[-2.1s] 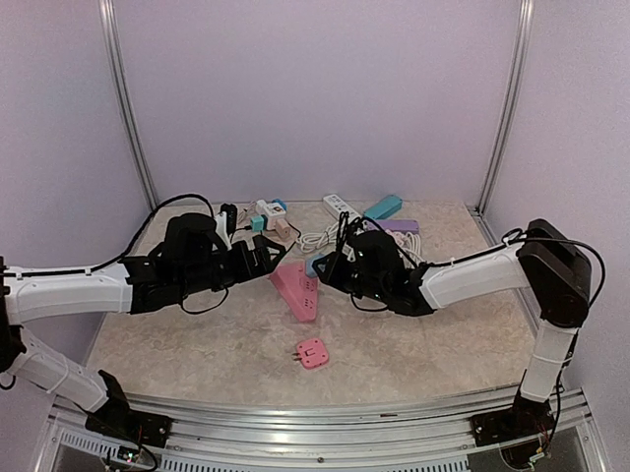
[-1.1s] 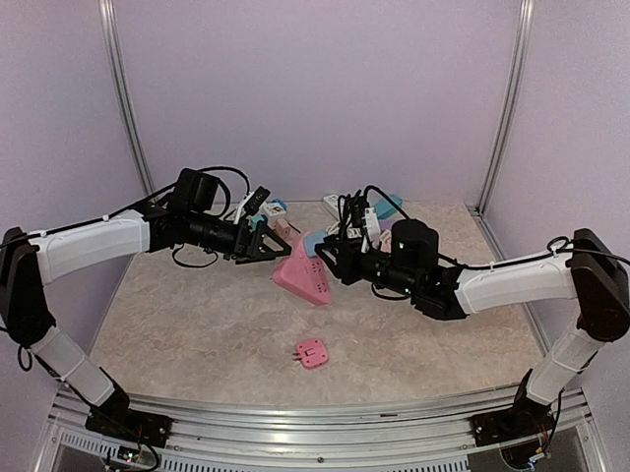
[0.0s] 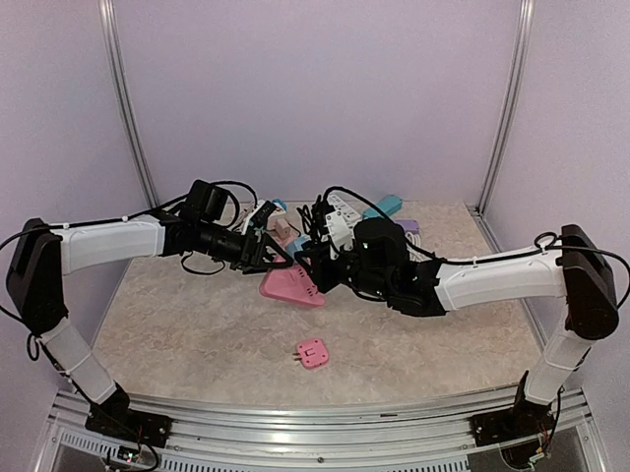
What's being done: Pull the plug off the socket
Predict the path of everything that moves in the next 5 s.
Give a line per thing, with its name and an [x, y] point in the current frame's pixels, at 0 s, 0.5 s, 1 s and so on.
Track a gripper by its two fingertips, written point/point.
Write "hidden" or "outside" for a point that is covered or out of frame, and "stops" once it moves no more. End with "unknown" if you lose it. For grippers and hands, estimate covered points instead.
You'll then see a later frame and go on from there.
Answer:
blue plug with black cable: [298, 248] [299, 251] [299, 252] [299, 254] [298, 257] stops

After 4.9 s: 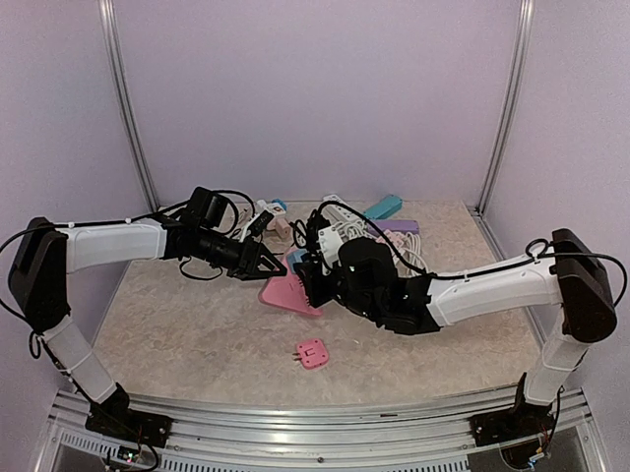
pink triangular socket: [290, 286] [291, 286] [292, 286] [290, 286] [287, 285] [281, 279] [264, 261] [248, 243] stops
blue plug with black cable: [297, 261] [298, 261] [302, 261] [299, 260] [297, 260] [306, 266] [328, 289] [349, 311] [338, 354] [338, 357] [335, 364]
robot's left gripper: [279, 274]/[284, 272] [279, 274]/[285, 272] [280, 275]/[285, 272] [280, 275]/[285, 272] [275, 273]/[280, 270] [272, 272]/[277, 269] [244, 245]/[250, 241] [232, 236]/[238, 232] stops
robot's right gripper: [296, 266]/[307, 261] [298, 266]/[309, 262] [303, 265]/[312, 262] [301, 266]/[311, 262] [295, 266]/[307, 261] [299, 271]/[311, 266] [334, 255]/[344, 252] [352, 313]/[360, 310] [340, 354]/[347, 352] [338, 356]/[348, 355] [340, 351]/[365, 346]

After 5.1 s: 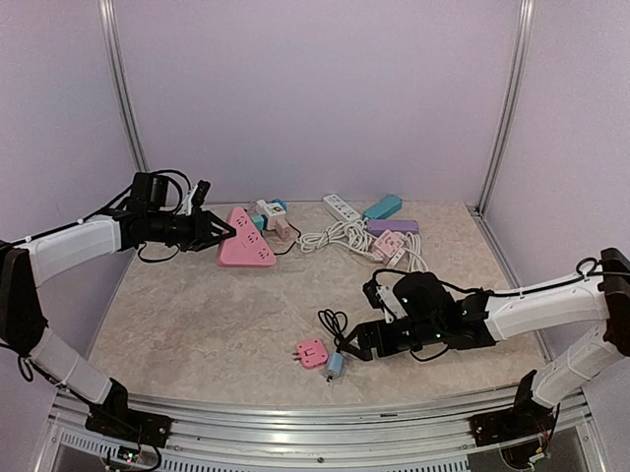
pink triangular socket: [244, 243] [264, 289] [264, 350] [267, 354] [266, 358] stops
robot's left gripper: [229, 237]/[235, 233] [249, 279]/[255, 276] [250, 338]/[256, 335] [256, 342]/[262, 338] [253, 344]/[263, 339] [239, 348]/[262, 341] [210, 264]/[235, 254] [175, 232]/[199, 220] stops
robot's right gripper: [342, 346]/[369, 340] [372, 293]/[406, 287] [379, 277]/[413, 269] [380, 273]/[414, 268] [382, 271]/[416, 267] [385, 274]/[420, 270] [395, 248]/[435, 243] [395, 253]/[430, 246] [381, 253]/[410, 249] [387, 264]/[409, 262] [388, 257]/[405, 257]

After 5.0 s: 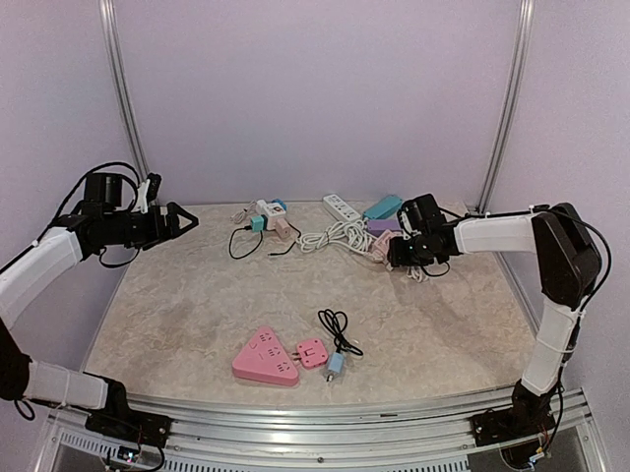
blue plug with black cable: [335, 365] [335, 365] [335, 365] [335, 365] [335, 365] [335, 365] [335, 365] [332, 374] [331, 382] stops
pink cube socket: [387, 245] [388, 245] [389, 245] [388, 243] [385, 245] [376, 251] [345, 273] [337, 290] [339, 297] stops
white plug adapter: [395, 260] [396, 260] [399, 260] [399, 260] [397, 261] [391, 265] [356, 289] [348, 304] [351, 312] stops
white power strip: [342, 208] [342, 208] [341, 208] [340, 208] [340, 210] [343, 214] [354, 234] [351, 247] [349, 252] stops
teal power strip: [383, 207] [383, 207] [383, 207] [383, 207] [383, 209] [382, 212] [392, 244] [392, 260] stops
purple power strip: [393, 227] [393, 227] [393, 227] [391, 226] [391, 227] [392, 231] [386, 266] [387, 287] [387, 291] stops
robot's left gripper: [172, 232]/[197, 221] [172, 232]/[197, 221] [172, 232]/[197, 221] [172, 232]/[197, 221] [174, 232]/[198, 222] [218, 237]/[240, 235] [273, 249]/[291, 258] [297, 241]/[302, 263] [329, 259]/[330, 282] [338, 278]/[338, 301] [339, 278]/[341, 300]
robot's right gripper: [389, 257]/[405, 257] [394, 256]/[406, 257] [398, 257]/[408, 258] [396, 257]/[406, 258] [398, 259]/[404, 260] [390, 263]/[395, 263] [358, 287]/[362, 286] [352, 301]/[356, 299] [357, 309]/[360, 306] stops

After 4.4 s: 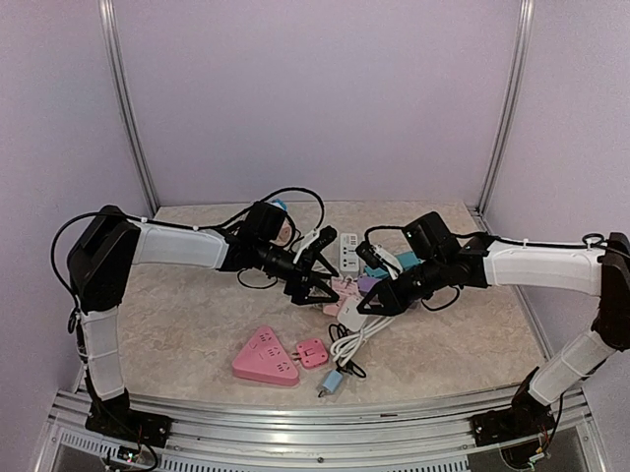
pink cube socket: [341, 299] [340, 299] [340, 298] [333, 299] [319, 289] [314, 285] stops
white plug adapter: [352, 314] [353, 312] [353, 310] [350, 308] [337, 290] [332, 283] stops
white power strip: [348, 253] [348, 253] [348, 253] [347, 253] [340, 253] [336, 252] stops
teal power strip: [391, 265] [391, 265] [391, 265] [387, 267] [377, 272] [372, 273] [371, 273] hidden hidden hidden hidden
purple power strip: [387, 292] [387, 292] [387, 293] [387, 295] [378, 298] [373, 299] stops
robot's left gripper: [338, 278]/[337, 300] [339, 278]/[341, 301] [338, 284]/[340, 299] [324, 281]/[332, 294] [305, 276]/[317, 281] [298, 272]/[312, 274] stops
robot's right gripper: [358, 310]/[361, 308] [358, 310]/[362, 308] [359, 309]/[363, 307] [349, 285]/[358, 281] [343, 272]/[364, 266] [338, 281]/[353, 278] [329, 280]/[340, 278] [320, 283]/[331, 281] [317, 283]/[324, 283] stops

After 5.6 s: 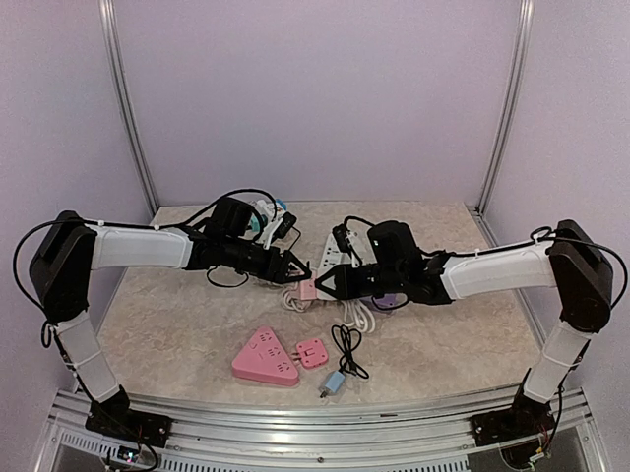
pink cube socket: [310, 286] [310, 286] [311, 285] [311, 284] [311, 284] [311, 284] [311, 284] [312, 284] [312, 283] [308, 280] [302, 276]
white plug adapter: [328, 285] [328, 285] [328, 283] [329, 281] [329, 283] [330, 283] [330, 281] [330, 281] [332, 281] [344, 274] [362, 261]
robot's left gripper: [296, 272]/[309, 274] [296, 272]/[309, 274] [296, 270]/[309, 272] [295, 270]/[309, 272] [296, 271]/[309, 273] [297, 271]/[310, 273] [297, 270]/[310, 272] [296, 270]/[309, 272] [296, 270]/[309, 272] [294, 271]/[307, 272] [286, 265]/[299, 265]
robot's right gripper: [317, 284]/[322, 284] [318, 284]/[322, 284] [318, 281]/[324, 281] [318, 281]/[324, 280] [319, 282]/[324, 282] [319, 282]/[324, 282] [320, 280]/[326, 280] [320, 280]/[326, 279] [320, 281]/[326, 281] [333, 277]/[337, 278] [347, 260]/[351, 260]

